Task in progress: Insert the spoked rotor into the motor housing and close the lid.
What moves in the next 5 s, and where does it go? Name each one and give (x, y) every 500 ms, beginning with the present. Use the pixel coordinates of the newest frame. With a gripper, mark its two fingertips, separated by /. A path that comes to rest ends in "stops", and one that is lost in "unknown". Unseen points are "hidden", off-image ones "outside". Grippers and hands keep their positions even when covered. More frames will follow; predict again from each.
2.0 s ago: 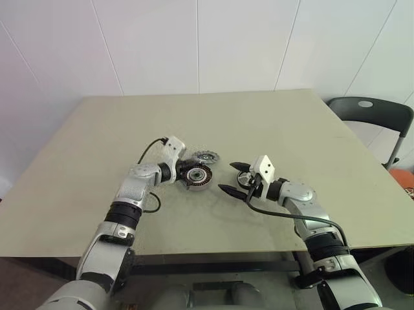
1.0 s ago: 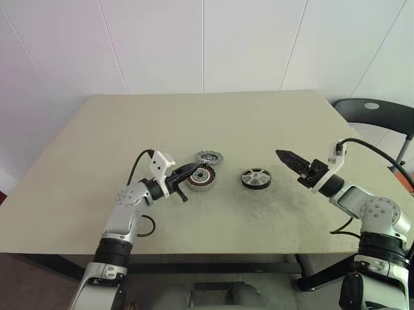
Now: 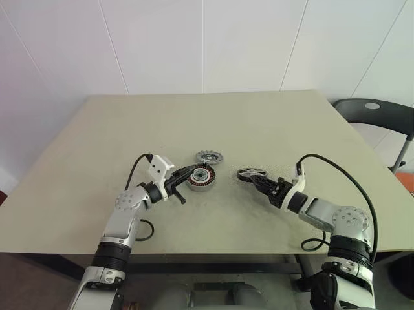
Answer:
spoked rotor: (252, 175) (255, 173) (227, 162) (199, 160) (189, 165) (187, 164) (188, 162) (187, 164) (192, 169) stops
round motor housing: (200, 177) (199, 177) (199, 177) (195, 178) (195, 178) (195, 178) (194, 178) stops
gray finned lid: (210, 158) (208, 157) (208, 157) (204, 157) stops
left gripper: (196, 166)/(194, 169) (188, 164)/(187, 167) (181, 160)/(180, 162) (178, 160)/(177, 163) (167, 170)/(166, 172) (170, 175)/(169, 178) (174, 175)/(173, 178) (177, 176)/(176, 178) (182, 176)/(180, 179) (184, 178)/(183, 181) (186, 179)/(185, 181)
right gripper: (252, 181)/(250, 176) (256, 167)/(253, 161) (228, 159)/(228, 152) (201, 155)/(201, 149) (190, 160)/(189, 154) (188, 159)/(186, 152) (188, 157)/(186, 151) (186, 160)/(184, 154) (191, 170)/(190, 165) (186, 180)/(187, 175) (186, 178)/(185, 175)

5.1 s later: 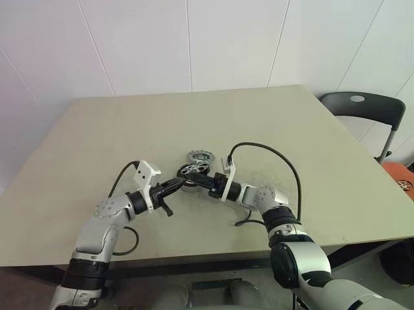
spoked rotor: (195, 170) (186, 165) (187, 169) (190, 169) (192, 170) (193, 170) (194, 170) (194, 168) (191, 168) (191, 171) (191, 172)
left gripper: (186, 179)/(185, 181) (186, 180)/(185, 182) (176, 177)/(174, 180) (172, 177)/(171, 180) (174, 178)/(173, 180) stops
right gripper: (186, 178)/(185, 174) (178, 174)/(177, 170) (178, 178)/(176, 175) (179, 179)/(178, 175) (179, 179)/(178, 175) (181, 177)/(179, 173) (182, 174)/(181, 171) (179, 168)/(178, 165) (175, 168)/(174, 165) (178, 176)/(176, 173) (179, 183)/(179, 180)

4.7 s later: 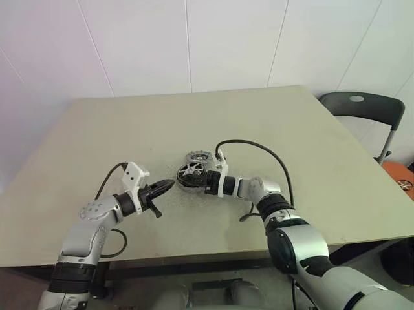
spoked rotor: (191, 172) (191, 173) (190, 174) (193, 173) (195, 178) (193, 180) (192, 175) (193, 166) (191, 159) (190, 162) (190, 165)
right gripper: (179, 181)/(178, 178) (178, 184)/(179, 181) (178, 187)/(180, 183) (179, 185)/(181, 182) (180, 188)/(182, 185) (179, 188)/(180, 185) (178, 182)/(178, 179) (178, 171)/(178, 167) (176, 165)/(178, 161) (174, 172)/(178, 168) (175, 181)/(179, 175)

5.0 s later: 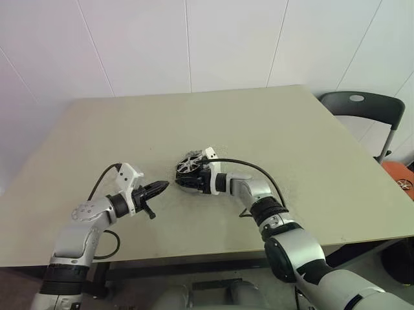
spoked rotor: (190, 165) (190, 171) (190, 173) (191, 171) (190, 170) (189, 171) (190, 171) (190, 172) (190, 175) stops
left gripper: (169, 181)/(168, 184) (170, 182)/(169, 185) (172, 184)/(171, 187) (173, 185)/(172, 187) (174, 185)/(173, 187) (174, 185)/(173, 188) (175, 186)/(173, 189) (175, 188)/(174, 190) (176, 189)/(175, 191) (176, 186)/(174, 189) (174, 184)/(173, 186)
right gripper: (175, 181)/(179, 175) (176, 188)/(180, 182) (174, 188)/(179, 183) (173, 183)/(178, 179) (173, 179)/(177, 176) (174, 180)/(177, 177) (175, 180)/(177, 176) (175, 180)/(176, 175) (172, 172)/(174, 169) (177, 159)/(179, 156) (191, 171)/(189, 167)

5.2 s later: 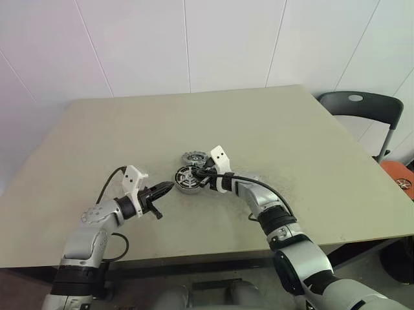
spoked rotor: (188, 177) (189, 177) (190, 177) (190, 177) (190, 180) (191, 183) stops
round motor housing: (189, 180) (190, 179) (190, 179) (190, 180) (191, 183) (191, 187) stops
gray finned lid: (195, 158) (196, 158) (197, 158) (196, 158) (195, 162) (195, 165) (194, 168) (193, 167) (190, 168) (186, 168) (185, 167)
right gripper: (196, 176)/(193, 171) (197, 180)/(196, 170) (199, 185)/(198, 170) (200, 189)/(199, 171) (201, 192)/(201, 178) (203, 197)/(201, 184) (205, 211)/(200, 190) (205, 203)/(201, 183) (203, 199)/(198, 179) (201, 196)/(195, 176) (200, 197)/(194, 176)

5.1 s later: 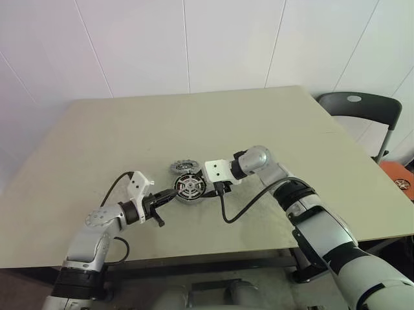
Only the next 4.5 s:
gray finned lid: (185, 167) (186, 167) (185, 165) (184, 165) (183, 167) (184, 168) (198, 166) (212, 169) stops
right gripper: (200, 197)/(194, 176) (199, 200)/(192, 179) (201, 194)/(196, 178) (202, 192)/(199, 180) (201, 195)/(197, 182) (200, 200)/(194, 179) (196, 194)/(196, 175) (198, 195)/(200, 176) (197, 189)/(202, 174) (210, 186)/(207, 176)

